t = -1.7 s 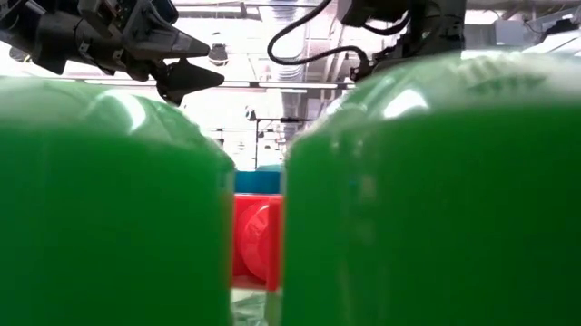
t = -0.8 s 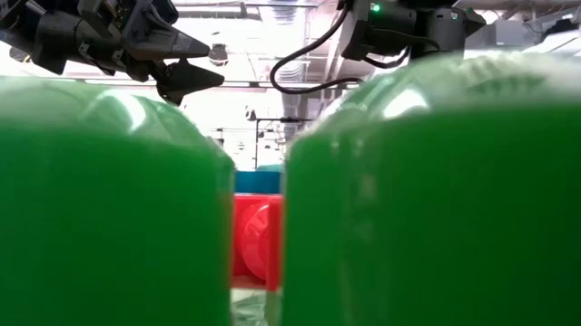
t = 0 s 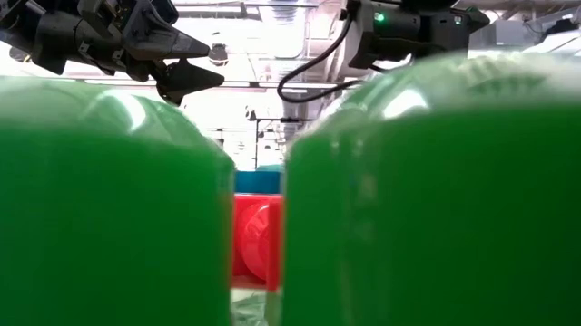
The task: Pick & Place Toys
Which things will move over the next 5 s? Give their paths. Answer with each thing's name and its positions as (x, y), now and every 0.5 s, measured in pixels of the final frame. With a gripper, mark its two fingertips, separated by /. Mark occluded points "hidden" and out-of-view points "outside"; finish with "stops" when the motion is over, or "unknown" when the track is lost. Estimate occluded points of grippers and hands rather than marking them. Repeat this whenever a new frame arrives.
robot's right gripper: (426, 207)/(430, 199) (397, 202)/(416, 201) (389, 201)/(424, 204) (396, 203)/(439, 204) (396, 207)/(444, 208) (405, 207)/(442, 208) (418, 207)/(439, 208) (433, 186)/(451, 185) (385, 120)/(401, 117) (390, 106)/(404, 99) (399, 127)/(412, 120)

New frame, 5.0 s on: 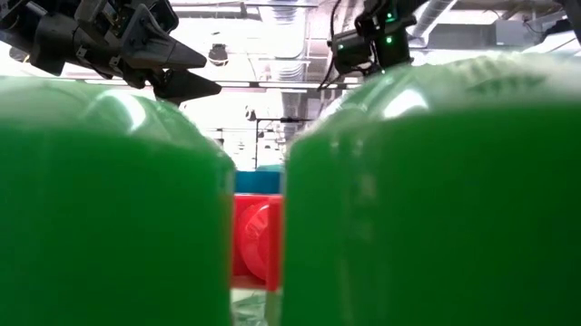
robot's left gripper: (220, 88)/(206, 64) (220, 89)/(206, 64) (220, 89)/(206, 64) (220, 89)/(206, 64) (223, 79)/(209, 53) (231, 21)/outside (234, 27)/(226, 2) (220, 106)/(209, 88) (213, 121)/(203, 103) (215, 115)/(204, 97) (213, 113)/(199, 93)
robot's right gripper: (399, 127)/(412, 120) (407, 138)/(426, 129) (395, 134)/(415, 123) (391, 105)/(423, 107) (491, 70)/(563, 68) (450, 96)/(518, 94) (423, 141)/(490, 137) (438, 144)/(505, 132) (477, 186)/(555, 167) (476, 207)/(561, 191) (489, 209)/(570, 192)

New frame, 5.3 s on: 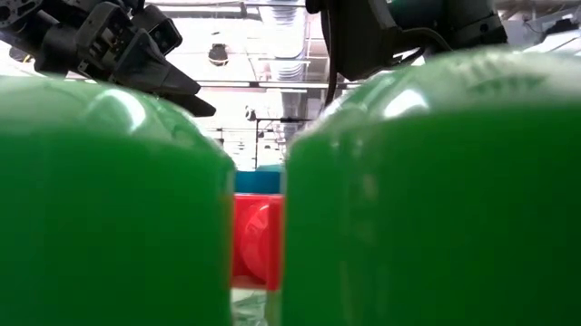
robot's left gripper: (214, 111)/(200, 91) (214, 111)/(200, 91) (216, 107)/(202, 87) (213, 113)/(199, 93) (213, 114)/(200, 94) (212, 116)/(202, 91) (215, 109)/(206, 80) (216, 108)/(205, 82) (213, 108)/(202, 76) (212, 106)/(204, 69) (220, 85)/(211, 45)
robot's right gripper: (488, 220)/(570, 206) (498, 219)/(538, 213) (503, 178)/(537, 170) (386, 151)/(405, 148) (387, 148)/(400, 141) (417, 150)/(429, 143) (408, 150)/(437, 133) (386, 137)/(420, 119) (381, 77)/(409, 83) outside/(568, 53) outside/(571, 182)

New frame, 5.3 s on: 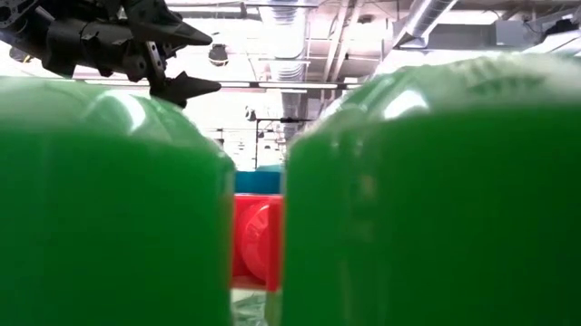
robot's left gripper: (220, 86)/(212, 44) (215, 81)/(204, 36) (213, 79)/(201, 32) (213, 78)/(201, 32) (213, 79)/(201, 32) (210, 89)/(196, 46) (225, 90)/(214, 72) (227, 111)/(231, 104) (227, 110)/(232, 102) (224, 110)/(232, 103) (228, 90)/(215, 62)
robot's right gripper: outside/(576, 195) (579, 240)/(551, 227) (564, 243)/(532, 234) (509, 254)/(496, 242) (487, 237)/(485, 238) (446, 32)/(442, 62) (394, 39)/(405, 49) (405, 128)/(419, 131) (417, 151)/(439, 152) (378, 127)/(411, 127) (337, 38)/(361, 54)

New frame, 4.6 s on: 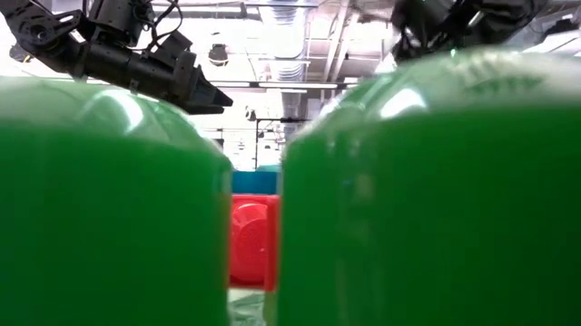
robot's left gripper: (223, 110)/(232, 103) (213, 71)/(186, 34) (149, 35)/outside (131, 75)/(58, 27) (127, 148)/(84, 120) (112, 163)/(42, 129) (109, 216)/(32, 191) (136, 236)/(80, 222) (134, 249)/(88, 249) (117, 255)/(92, 255) (148, 159)/(133, 151)
robot's right gripper: (366, 115)/(397, 117) (331, 11)/(354, 31) outside outside outside outside stops

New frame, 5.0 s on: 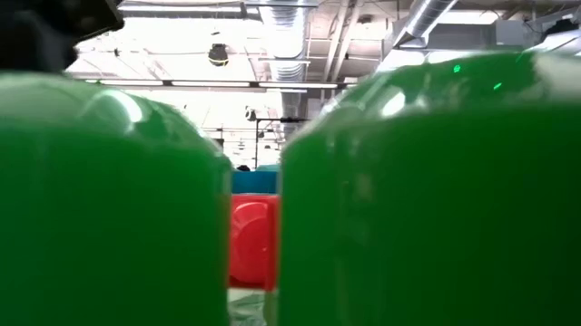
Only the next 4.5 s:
green toy brick: hidden (193, 56) (186, 105) hidden hidden hidden hidden hidden hidden hidden
robot's left gripper: (148, 159)/(133, 151) (186, 62)/(194, 62) (174, 109)/(183, 112) (177, 136)/(187, 136) (180, 128)/(193, 127) (200, 133)/(203, 112) (141, 125)/(111, 87) (122, 140)/(54, 109) (133, 222)/(67, 221) (161, 232)/(117, 232)

